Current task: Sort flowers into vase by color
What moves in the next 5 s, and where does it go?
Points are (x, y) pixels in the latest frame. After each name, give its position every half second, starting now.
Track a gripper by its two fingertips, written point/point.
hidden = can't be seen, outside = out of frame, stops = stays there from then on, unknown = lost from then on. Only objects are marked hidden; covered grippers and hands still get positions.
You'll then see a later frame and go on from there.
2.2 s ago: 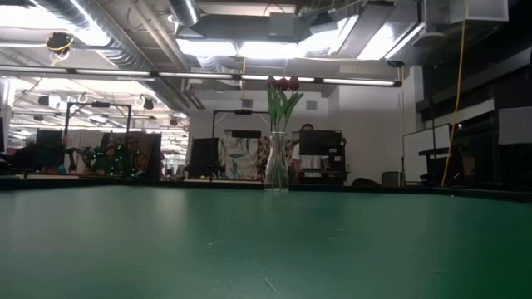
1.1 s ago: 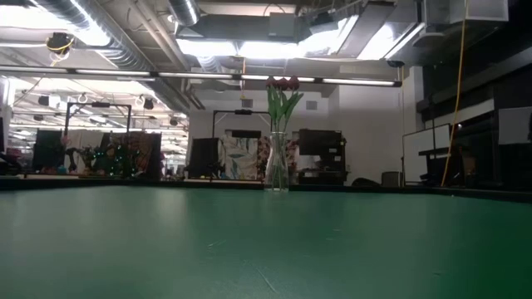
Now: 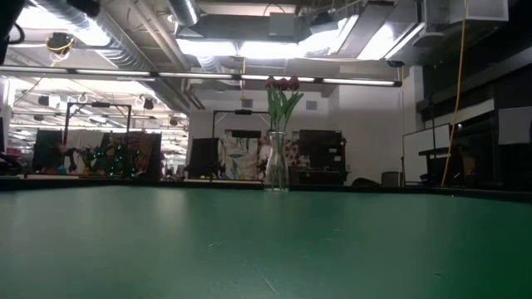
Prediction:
robot's left gripper: outside outside (132, 10)/outside (134, 25)/(126, 9) (120, 9)/outside (119, 16)/outside (119, 22)/(108, 6) stops

